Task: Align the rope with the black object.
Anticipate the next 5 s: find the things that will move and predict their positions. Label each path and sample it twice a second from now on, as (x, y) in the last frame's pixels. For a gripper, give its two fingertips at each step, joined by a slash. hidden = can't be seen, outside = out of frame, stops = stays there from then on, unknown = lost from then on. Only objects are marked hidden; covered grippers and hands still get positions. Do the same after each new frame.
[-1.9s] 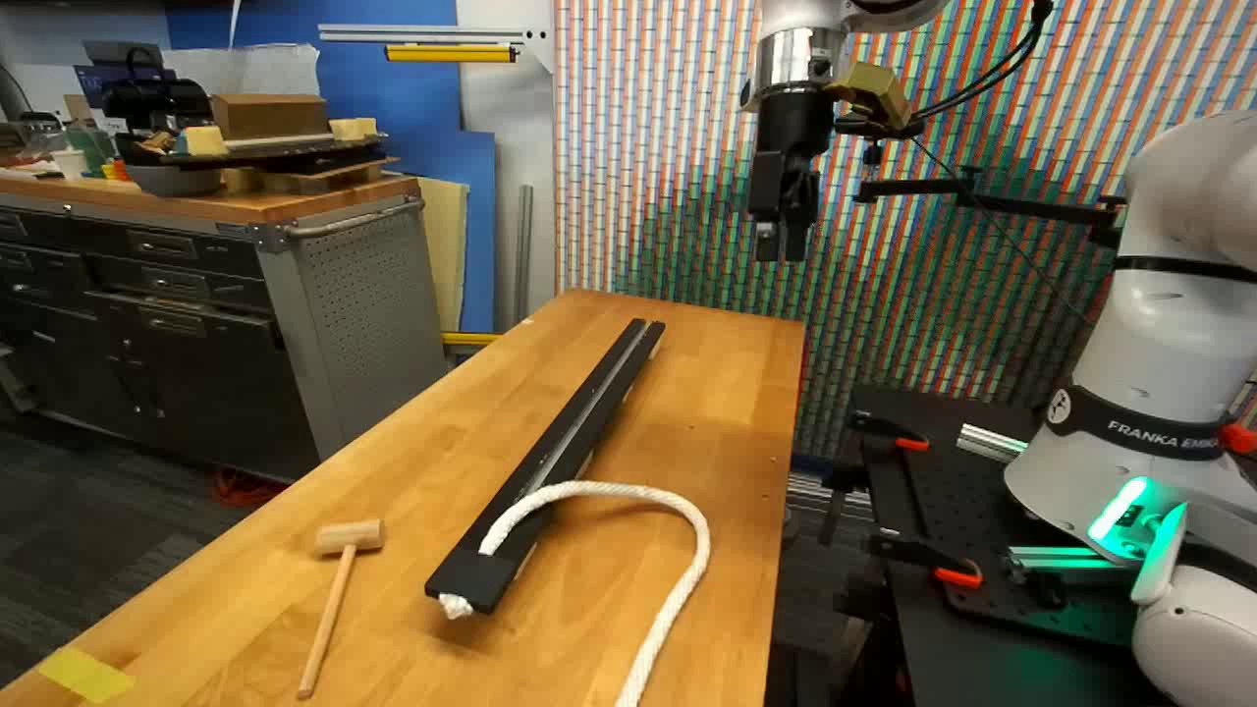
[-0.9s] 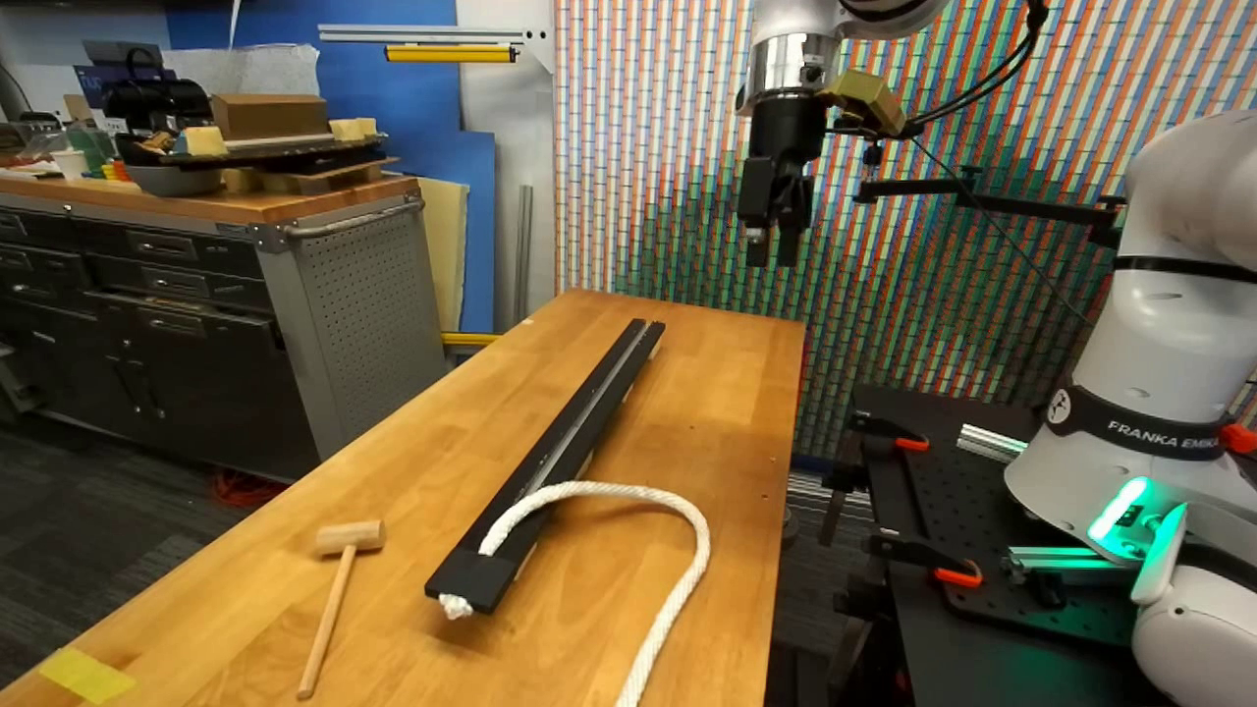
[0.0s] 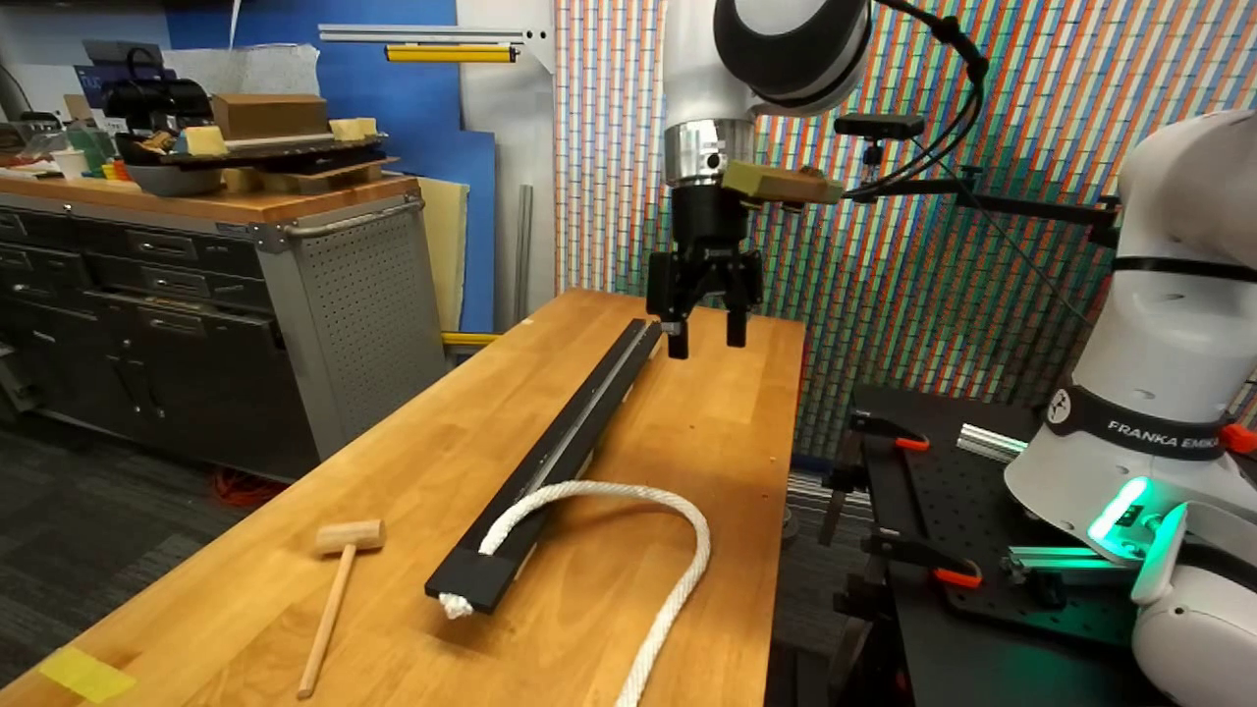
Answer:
gripper: (735, 345)/(683, 358) (695, 414)/(622, 424) (685, 494)/(599, 514) (666, 553)/(575, 575) (659, 597)/(563, 625) (660, 596)/(565, 623) (663, 640)/(561, 663) (673, 699)/outside outside outside outside

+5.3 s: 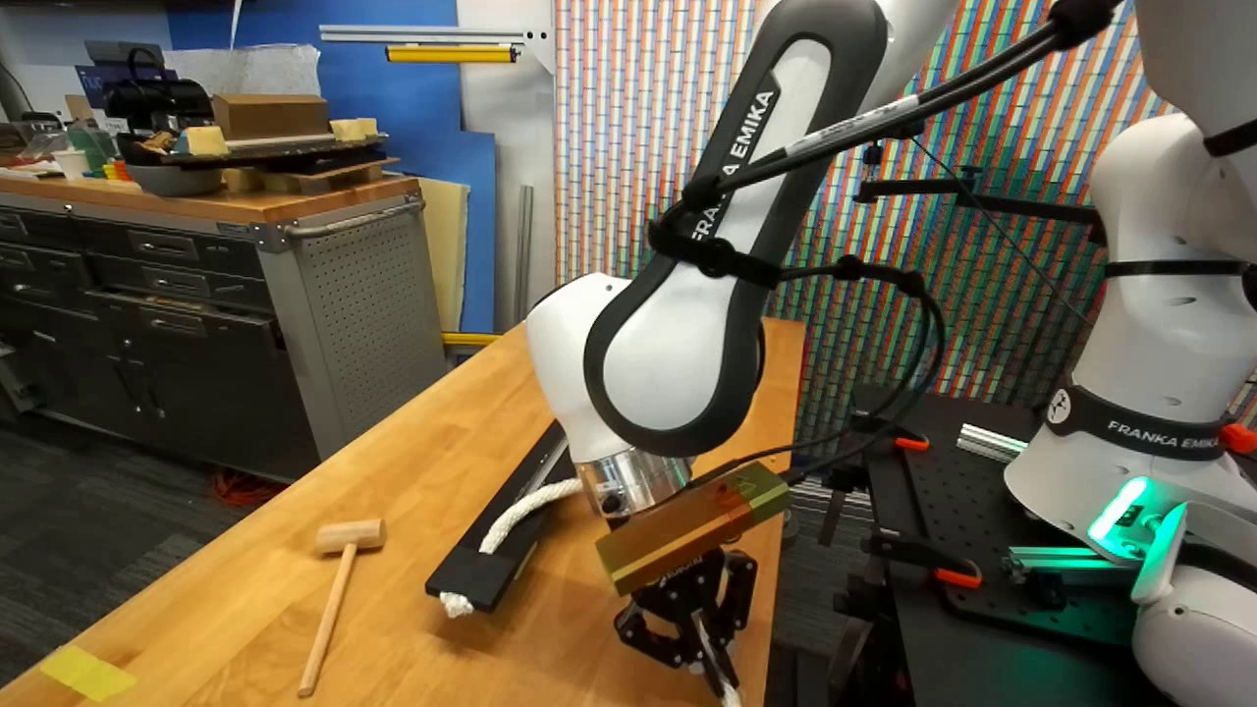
white rope: (664, 503) (628, 471) (628, 477) (624, 483) (621, 483) (621, 482) (628, 480) (632, 478) (625, 466) (613, 457) (606, 451)
gripper: (730, 679)/(721, 685) (768, 552)/(761, 557) (834, 452)/(828, 459) (810, 394)/(804, 401) (798, 382)/(792, 389) (797, 379)/(791, 385) (809, 386)/(803, 391) (839, 397)/(832, 400) (765, 349)/(758, 350) (721, 345)/(715, 346) (622, 311)/(615, 311)

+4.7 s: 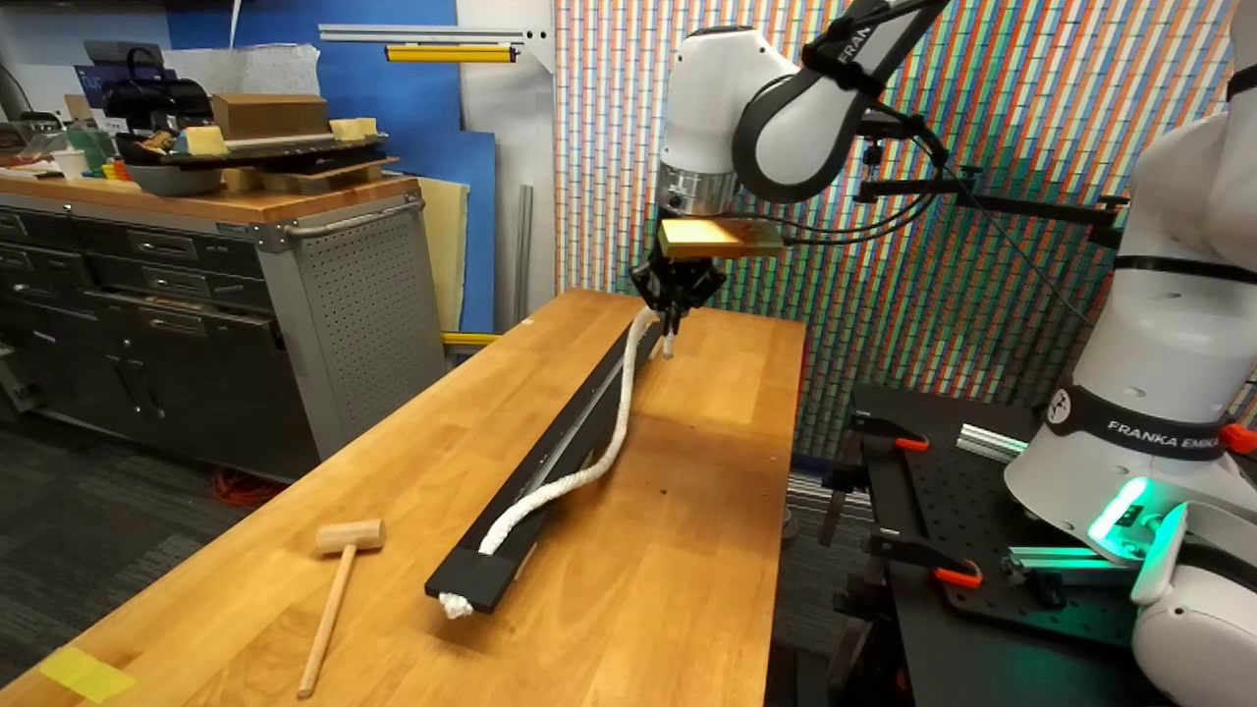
gripper: (674, 332)/(668, 333) (595, 297)/(589, 297) (601, 309)/(595, 309) (640, 328)/(634, 329) (652, 351)/(647, 352) (659, 360)/(640, 364) (662, 351)/(612, 361) (643, 368)/(587, 384) (648, 366)/(592, 381) (681, 360)/(626, 364) (709, 367)/(660, 361)

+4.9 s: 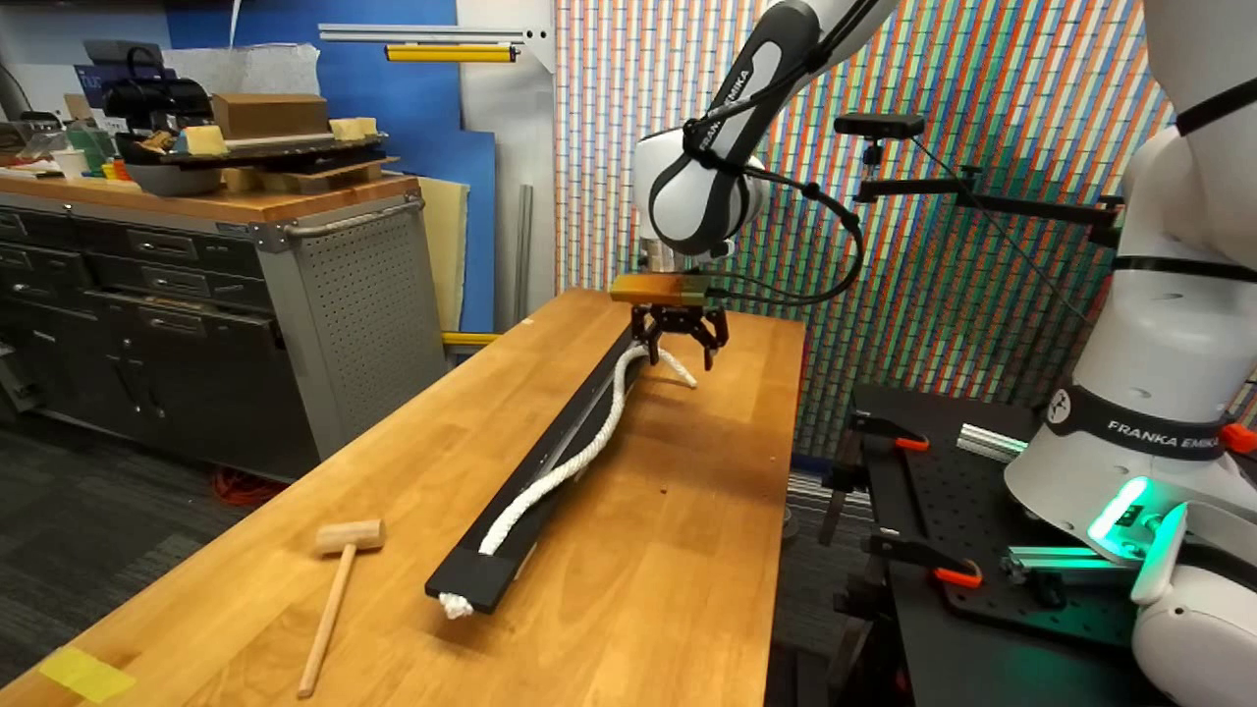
gripper: (707, 367)/(657, 363) (717, 365)/(676, 352) (710, 358)/(684, 340) (687, 352)/(676, 332) (668, 364)/(663, 344) (678, 373)/(679, 352) (684, 377)/(685, 362) (680, 377)/(680, 370) (687, 372)/(687, 369) (694, 350)/(692, 347) (691, 294)/(687, 292)

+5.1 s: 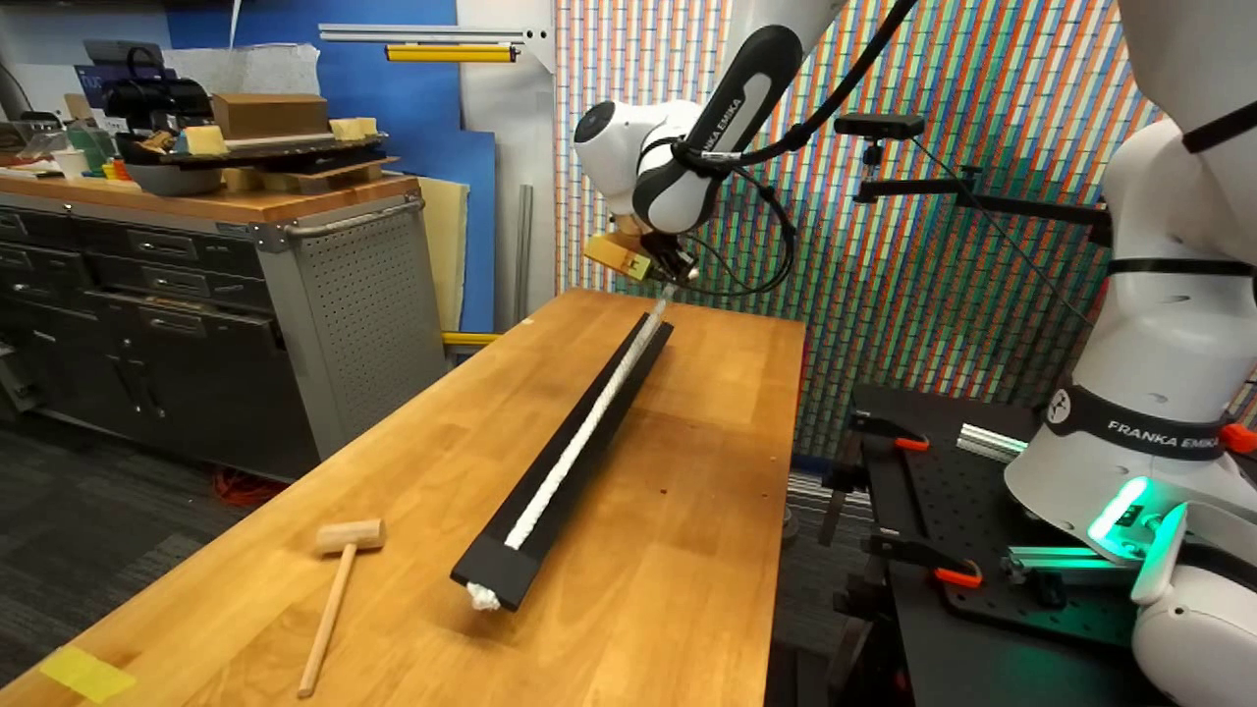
gripper: (684, 283)/(680, 281) (649, 271)/(644, 269) (641, 286)/(637, 285) (648, 310)/(644, 309) (651, 317)/(646, 316) (643, 319)/(639, 319) (643, 320)/(638, 320) (643, 321)/(638, 321) (645, 320)/(641, 320) (659, 315)/(637, 311) (668, 303)/(627, 296)

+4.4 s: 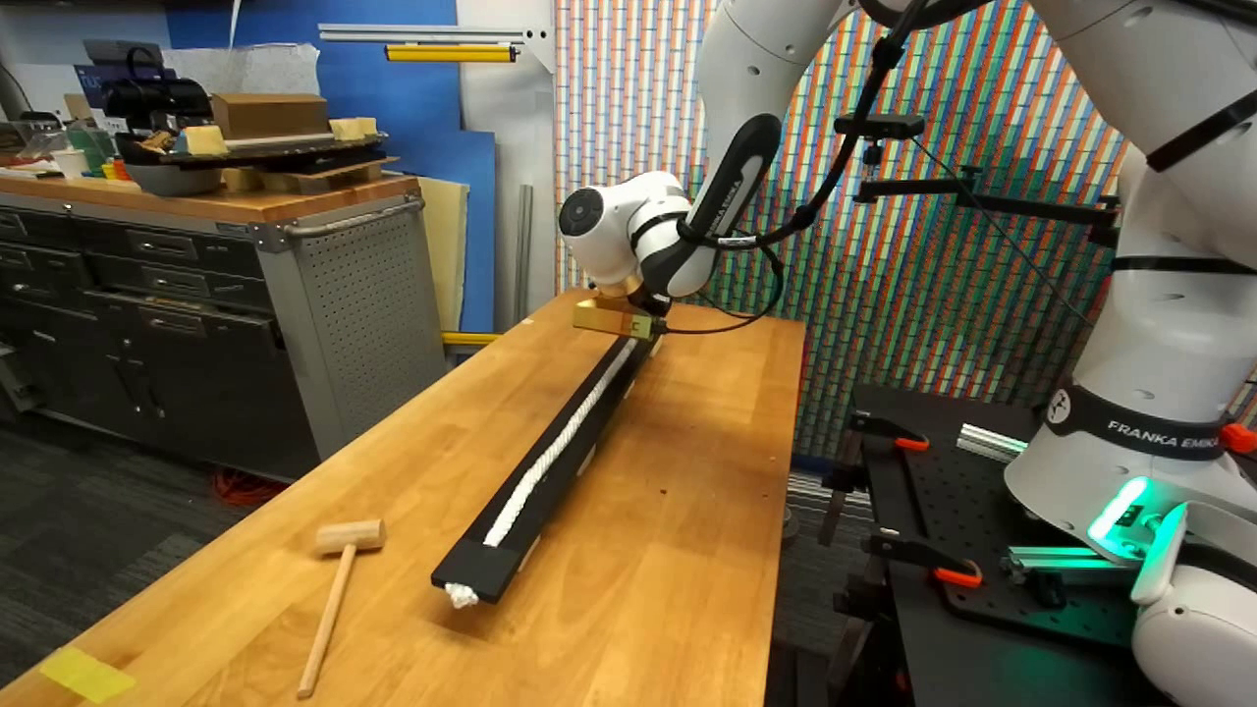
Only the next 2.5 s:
gripper: (655, 317)/(639, 314) (669, 306)/(630, 299) (654, 285)/(611, 276) (659, 283)/(621, 270) (654, 293)/(627, 276) (650, 305)/(638, 291)

